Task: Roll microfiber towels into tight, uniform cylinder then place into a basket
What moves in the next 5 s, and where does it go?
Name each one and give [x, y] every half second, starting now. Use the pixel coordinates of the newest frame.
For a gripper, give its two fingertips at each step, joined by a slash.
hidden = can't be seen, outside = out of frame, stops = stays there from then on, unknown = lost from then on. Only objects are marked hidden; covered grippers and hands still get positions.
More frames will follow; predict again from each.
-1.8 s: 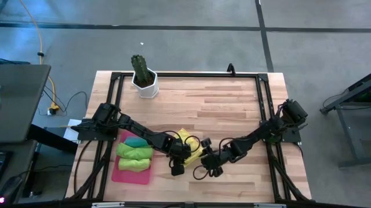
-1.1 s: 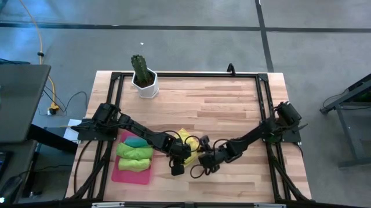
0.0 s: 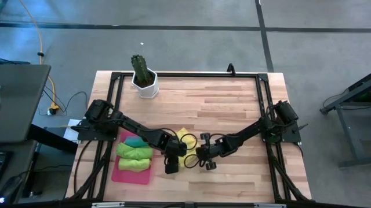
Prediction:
yellow microfiber towel: [184, 146] [184, 143] [183, 142] [182, 144] [183, 147] [183, 148] [188, 136] [193, 130] [192, 136] [191, 138] [190, 139]
robot's left gripper: [177, 159]/[177, 164] [181, 157]/[180, 163] [179, 155]/[178, 161] [176, 156]/[176, 163] [175, 165]/[175, 166] [173, 166]/[173, 166] [181, 155]/[181, 155] [191, 137]/[191, 138] [182, 148]/[183, 149] [181, 149]/[181, 150] [178, 153]/[179, 153]
robot's right gripper: [201, 153]/[201, 153] [200, 154]/[200, 154] [198, 156]/[199, 156] [198, 156]/[198, 156] [198, 159]/[198, 159] [194, 153]/[194, 153] [199, 148]/[199, 148] [210, 131]/[210, 131] [203, 139]/[203, 138] [201, 139]/[201, 139] [199, 144]/[200, 144]

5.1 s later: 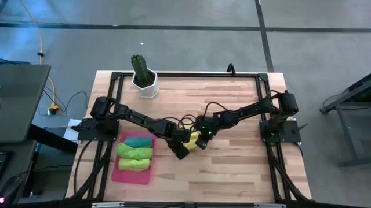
yellow microfiber towel: [190, 139] [187, 138] [186, 138] [185, 137] [185, 138] [187, 136] [191, 138] [191, 144] [190, 143] [190, 143] [187, 147]
robot's left gripper: [178, 152]/[178, 152] [174, 152]/[174, 152] [175, 149]/[175, 150] [175, 150]/[175, 150] [174, 154]/[174, 154] [179, 148]/[179, 149] [177, 145]/[177, 147] [177, 146]/[176, 152] [182, 146]/[179, 152] [180, 148]/[178, 154] [175, 158]/[174, 160]
robot's right gripper: [198, 142]/[199, 142] [199, 141]/[199, 137] [199, 148]/[197, 145] [196, 150]/[193, 143] [193, 145]/[192, 140] [199, 144]/[199, 144] [202, 153]/[202, 153] [202, 159]/[202, 159] [200, 158]/[200, 158] stops

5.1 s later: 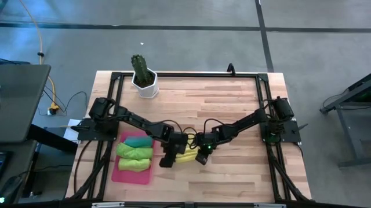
robot's right gripper: [199, 158]/[199, 158] [198, 158]/[198, 157] [204, 152]/[203, 149] [197, 158]/[196, 156] [200, 172]/[196, 166] [195, 160]/[192, 154] [195, 152]/[193, 147] [198, 168]/[194, 161] [195, 164]/[192, 157] [194, 159]/[190, 151] [192, 157]/[189, 150]

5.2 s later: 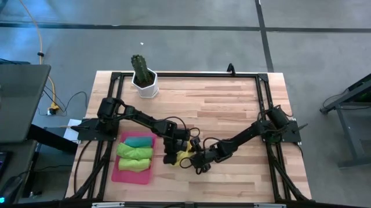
yellow microfiber towel: [183, 153] [182, 153] [186, 154] [189, 155] [187, 151] [185, 148] [183, 145] [186, 145] [189, 146] [191, 146] [192, 144]
robot's left gripper: [172, 166]/[172, 166] [172, 166]/[172, 167] [175, 163]/[174, 164] [174, 157]/[173, 159] [166, 153]/[165, 157] [173, 154]/[171, 158] [170, 149]/[169, 153] [175, 150]/[174, 155] [176, 147]/[174, 154] [184, 148]/[182, 155] [189, 149]/[187, 156]
robot's right gripper: [191, 156]/[188, 151] [192, 154]/[192, 153] [197, 166]/[197, 166] [199, 167]/[199, 167] [199, 163]/[199, 163] [197, 158]/[197, 158] [189, 154]/[189, 154] [195, 155]/[195, 155] [197, 155]/[197, 155] [206, 150]/[206, 150] [205, 148]/[205, 148]

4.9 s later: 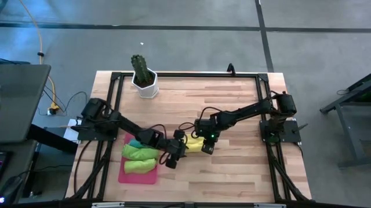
yellow microfiber towel: [192, 144] [192, 144] [191, 144] [191, 145] [191, 145] [191, 145] [190, 145] [191, 148] [193, 154] stops
robot's right gripper: [206, 148]/[206, 148] [204, 147]/[204, 147] [204, 146]/[205, 143] [205, 145]/[203, 140] [205, 151]/[204, 148] [204, 155]/[201, 148] [201, 152]/[198, 145] [202, 152]/[202, 149] [206, 159]/[206, 158] [205, 156]/[205, 155] [205, 155]/[205, 155]

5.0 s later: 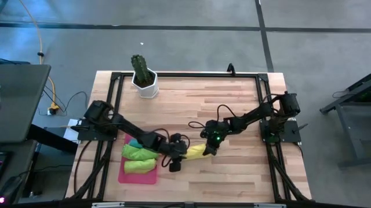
yellow microfiber towel: [195, 152] [194, 153] [194, 153] [194, 154] [194, 156] [194, 155] [194, 155] [192, 155] [188, 153] [172, 150] [151, 145]
robot's left gripper: [186, 154]/[186, 158] [184, 156]/[184, 160] [184, 156]/[185, 160] [185, 158]/[186, 162] [186, 157]/[186, 161] [186, 154]/[186, 160] [186, 154]/[186, 160] [186, 157]/[186, 160] [185, 159]/[185, 160] [160, 150]/[160, 151] [134, 150]/[134, 150]
robot's right gripper: [205, 155]/[205, 155] [203, 156]/[202, 152] [207, 158]/[203, 152] [206, 157]/[203, 151] [207, 157]/[206, 155] [207, 158]/[207, 157] [206, 158]/[206, 158] [205, 159]/[205, 157] [212, 150]/[211, 144] [221, 150]/[220, 144] [226, 149]/[226, 142]

